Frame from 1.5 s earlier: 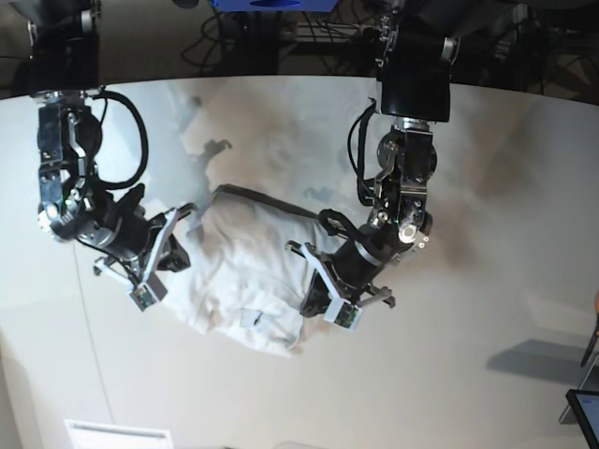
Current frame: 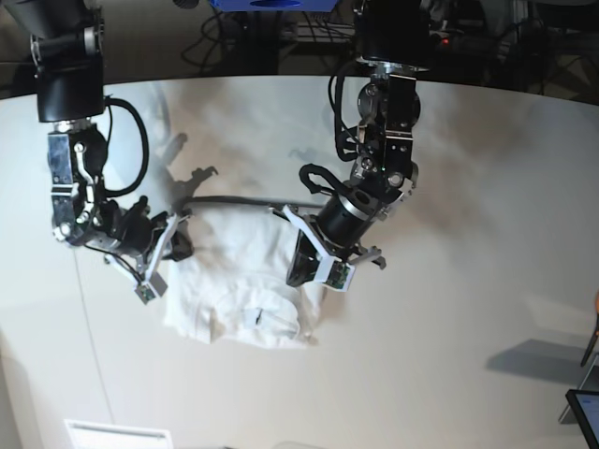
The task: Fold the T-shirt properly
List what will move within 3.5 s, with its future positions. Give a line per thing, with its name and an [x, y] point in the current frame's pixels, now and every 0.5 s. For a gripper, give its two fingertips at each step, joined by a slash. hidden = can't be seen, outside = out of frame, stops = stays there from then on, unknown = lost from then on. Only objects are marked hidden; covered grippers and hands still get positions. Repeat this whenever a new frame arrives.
robot's left gripper: [288, 273]/[288, 273] [324, 257]/[324, 257] [371, 241]/[371, 241] [389, 166]/[388, 166] [387, 90]/[387, 90] [377, 34]/[377, 34] [334, 15]/[333, 15] [310, 42]/[310, 42]
robot's right gripper: [192, 249]/[192, 249] [191, 259]/[190, 259] [225, 221]/[225, 222] [172, 177]/[172, 177] [179, 111]/[179, 111] [218, 28]/[218, 29] [201, 12]/[201, 12] [210, 30]/[210, 30]

